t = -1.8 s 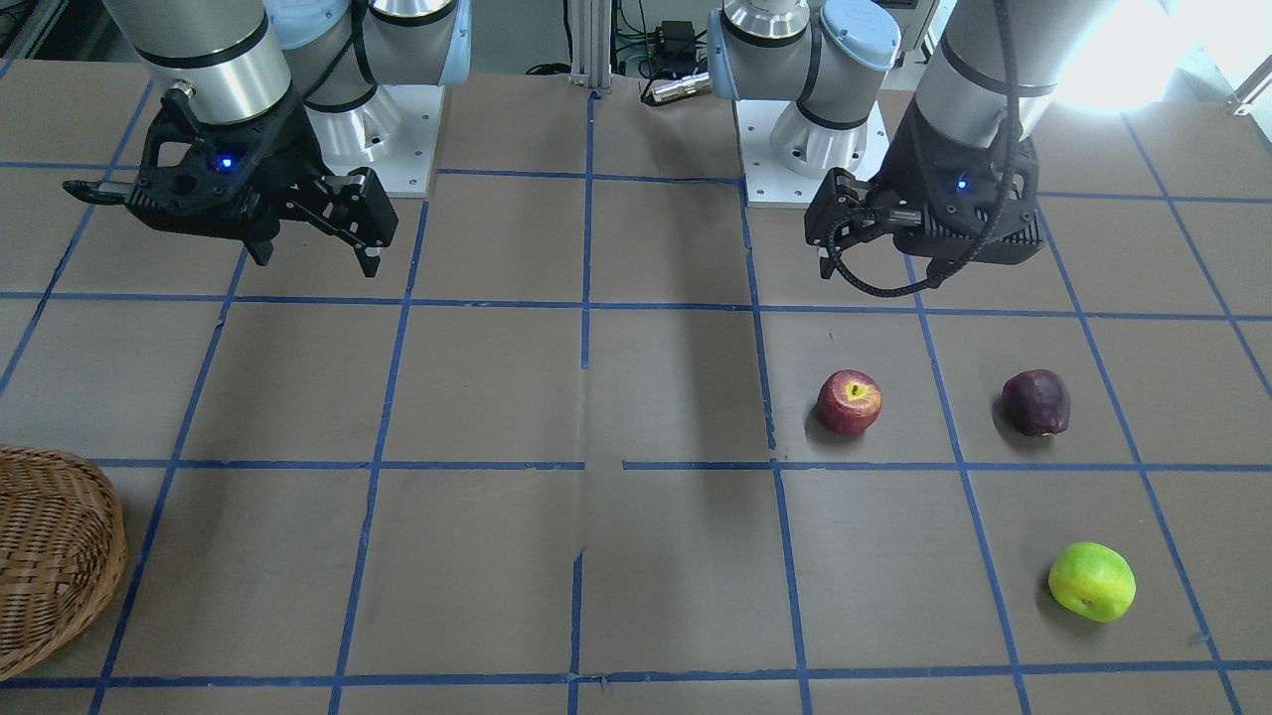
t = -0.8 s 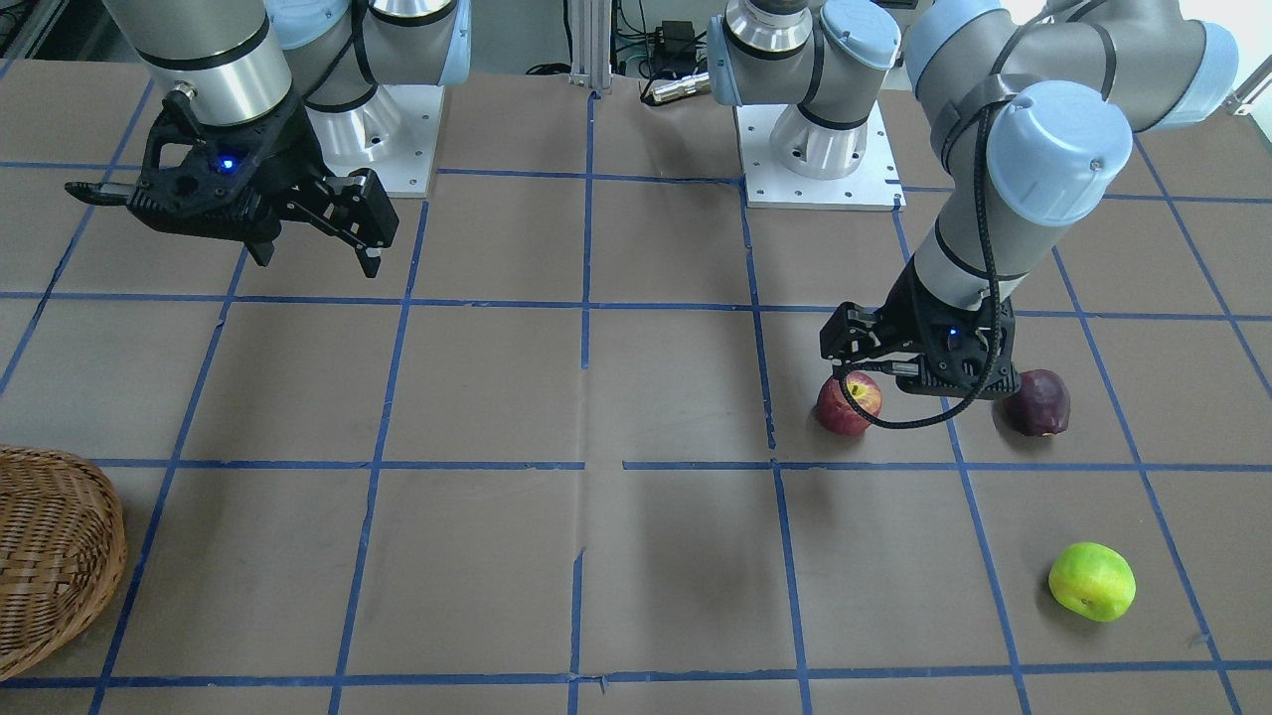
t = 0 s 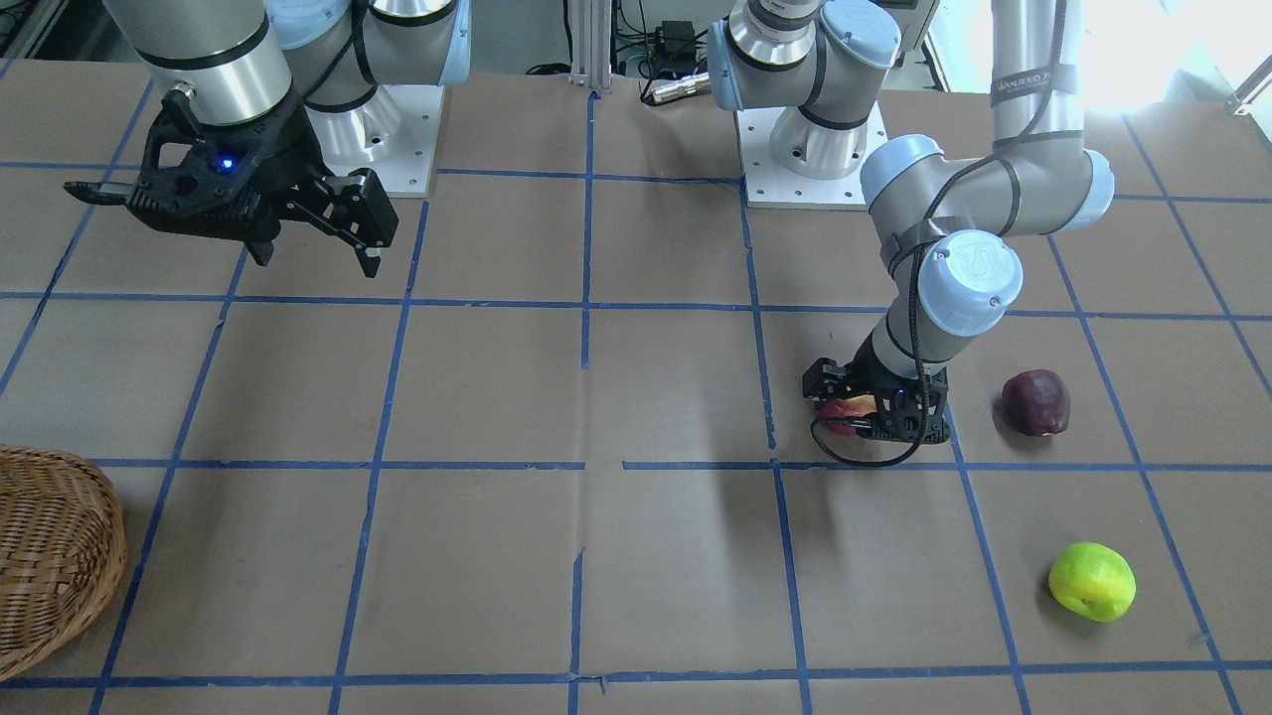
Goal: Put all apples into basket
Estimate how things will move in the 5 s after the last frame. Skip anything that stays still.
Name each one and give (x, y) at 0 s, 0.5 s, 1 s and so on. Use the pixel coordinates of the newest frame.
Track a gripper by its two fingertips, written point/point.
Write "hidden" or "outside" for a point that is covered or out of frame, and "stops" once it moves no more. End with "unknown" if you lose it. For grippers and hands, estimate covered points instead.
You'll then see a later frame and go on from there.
red apple: (849, 401) (831, 414) (808, 424) (722, 413) (636, 401) (578, 393) stops
robot's left gripper: (886, 409)/(818, 404) (877, 398)/(814, 395) (826, 415)/(768, 413) (653, 386)/(595, 389) (605, 380)/(550, 385) (644, 399)/(571, 396) (876, 420)/(797, 413) (1082, 418)/(1003, 403) (1100, 425)/(1029, 409) (1085, 434)/(1018, 418) (1083, 432)/(1016, 419)
robot's right gripper: (371, 269)/(273, 259) (371, 269)/(274, 259) (370, 270)/(273, 260) (370, 269)/(273, 259) (369, 267)/(272, 257) (372, 270)/(276, 259) (399, 316)/(311, 303) (556, 382)/(481, 370) (615, 391)/(547, 379) (612, 399)/(547, 388) (606, 404)/(550, 399)

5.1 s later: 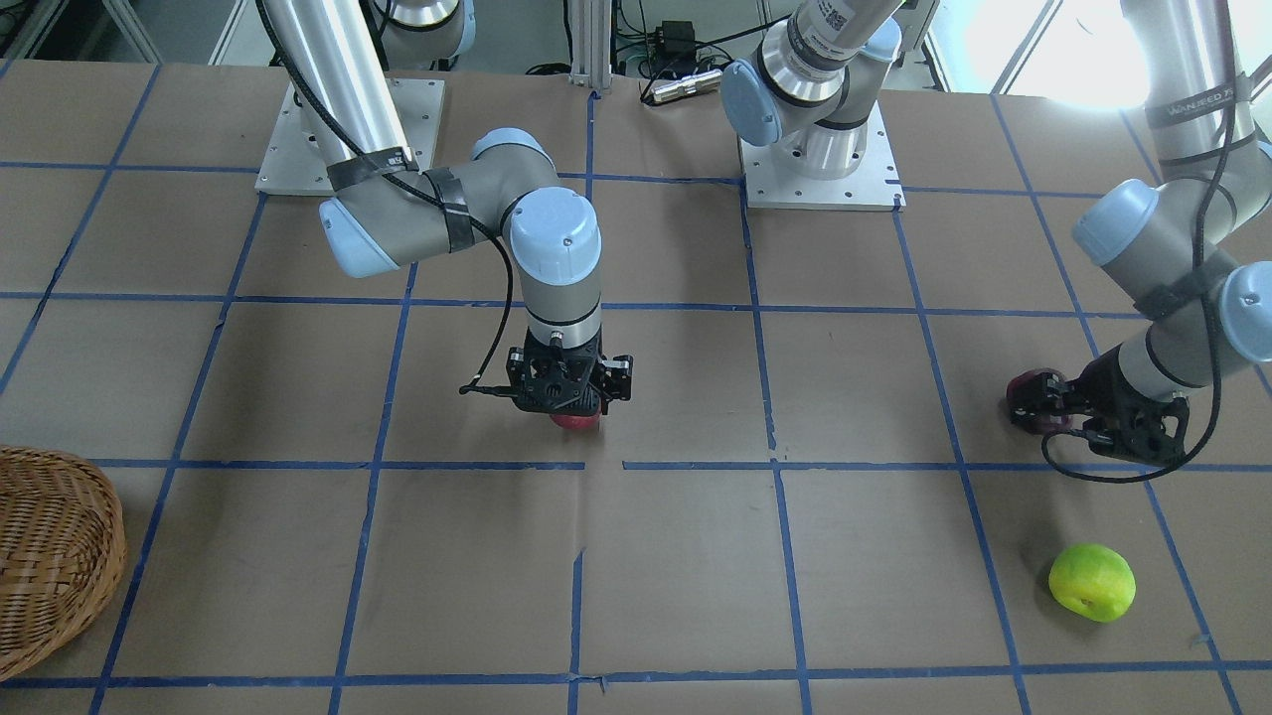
red apple: (578, 393) (374, 443) (76, 503) hidden hidden hidden hidden hidden hidden hidden hidden
dark purple apple: (1033, 403) (1033, 401) (1031, 397) hidden hidden hidden (539, 431) stops
robot's left gripper: (1080, 432)/(1014, 418) (1054, 416)/(993, 404) (1044, 408)/(991, 397) (977, 415)/(920, 398) (730, 434)/(666, 425) (582, 420)/(520, 416) (572, 424)/(501, 420) (701, 462)/(626, 463) (931, 529)/(855, 514) (1078, 576)/(995, 543) (1120, 584)/(1039, 541)
robot's right gripper: (600, 406)/(545, 402) (433, 439)/(368, 436) (124, 507)/(49, 512) outside outside outside outside outside (264, 418)/(167, 426) (487, 406)/(401, 395) (550, 409)/(475, 405)

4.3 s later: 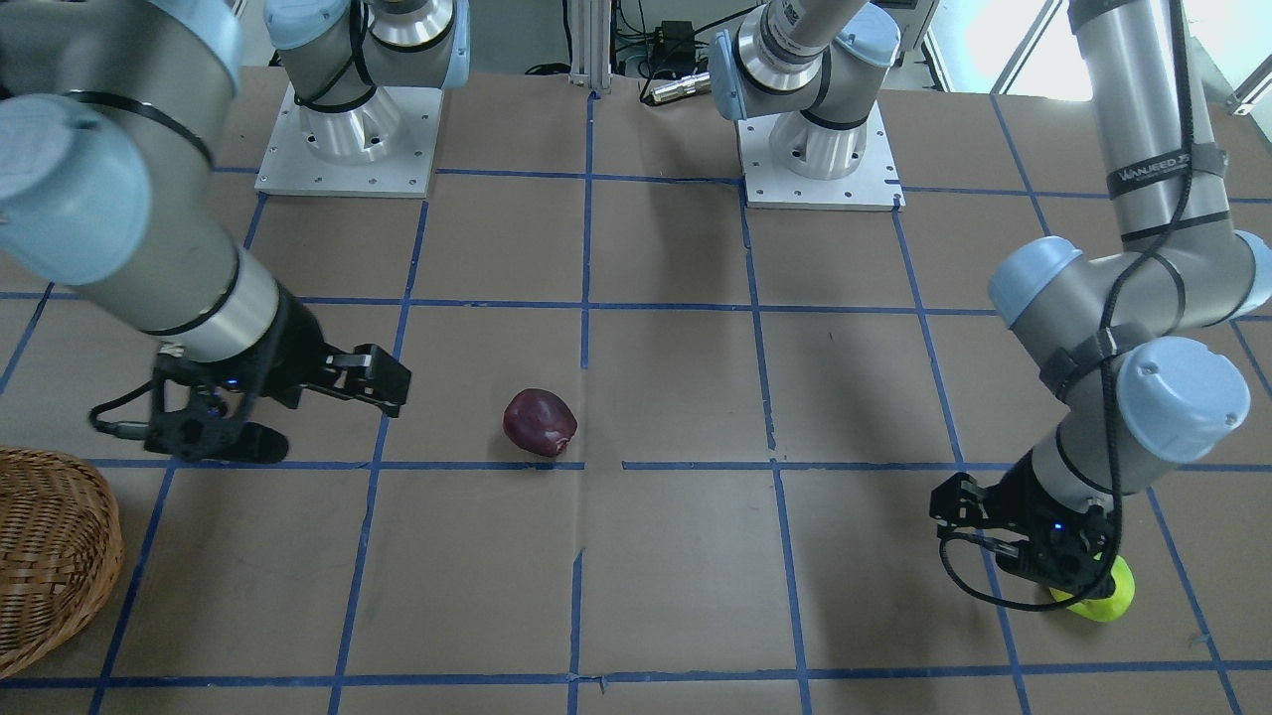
green apple: (1091, 582) (1091, 582) (1091, 582) (1091, 582) (1089, 581) (1083, 579) (1080, 569) (962, 522) (790, 458) (668, 421) (598, 413)
robot's left gripper: (1026, 559)/(945, 532) (1103, 589)/(1020, 549) (1134, 583)/(1056, 539) (1149, 604)/(1070, 561) (1132, 604)/(1056, 561) (1105, 605)/(1034, 563) (1100, 601)/(1034, 561) (1073, 547)/(1012, 511) (865, 472)/(798, 451) (651, 432)/(584, 427) (575, 414)/(511, 415)
robot's right gripper: (402, 403)/(311, 396) (532, 410)/(451, 403) (559, 409)/(486, 407) (568, 409)/(497, 418) (581, 397)/(518, 428) (579, 390)/(520, 423) (563, 402)/(512, 429) (372, 444)/(303, 455) (103, 459)/(29, 458) outside outside

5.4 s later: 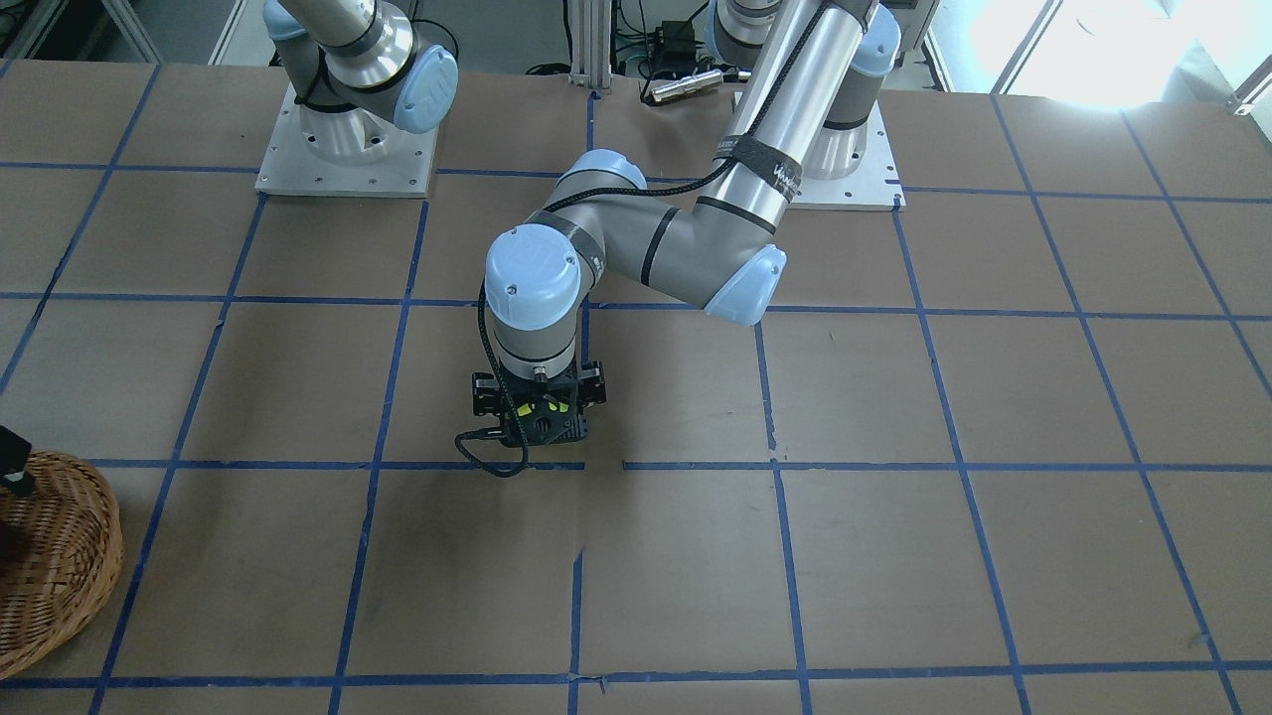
green apple: (549, 407) (554, 409) (554, 409) (554, 409) (554, 409) (553, 409) (535, 413) (517, 417) (391, 448) (188, 498) (8, 544)
robot's left gripper: (573, 412)/(506, 419) (614, 436)/(539, 441) (759, 434)/(679, 429) (845, 377)/(760, 362) (871, 329)/(780, 312) (892, 299)/(797, 284) (892, 228)/(794, 217) (838, 209)/(748, 197) (816, 235)/(731, 235) (885, 181)/(788, 180) (938, 256)/(836, 248)
robot's right gripper: (31, 492)/outside (233, 446)/(148, 455) (385, 412)/(308, 411) (484, 401)/(410, 393) (590, 390)/(517, 388) (591, 405)/(519, 409) (583, 411)/(514, 415) (573, 417)/(511, 423) (412, 457)/(341, 451) (160, 501)/(79, 506) (50, 540)/outside

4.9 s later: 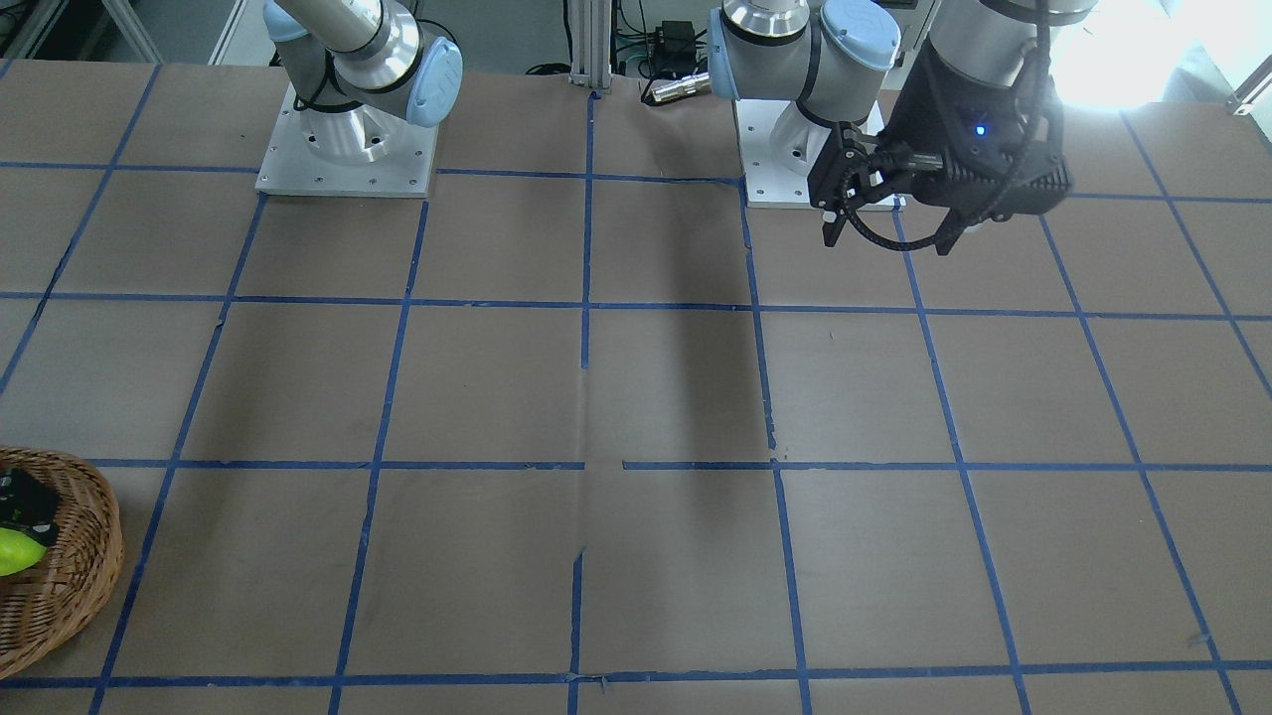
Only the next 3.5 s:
green apple: (8, 542) (11, 559) (13, 577) (20, 578) (28, 576) stops
robot's left gripper: (931, 248)/(829, 240) (948, 320)/(849, 310) (940, 342)/(846, 337) (959, 306)/(860, 302) (994, 279)/(886, 273) (970, 304)/(863, 295) (973, 304)/(866, 295) (955, 336)/(853, 327)
robot's right gripper: (51, 540)/outside (53, 530)/outside (99, 452)/outside (281, 355)/(179, 367) (365, 242)/(259, 249) stops

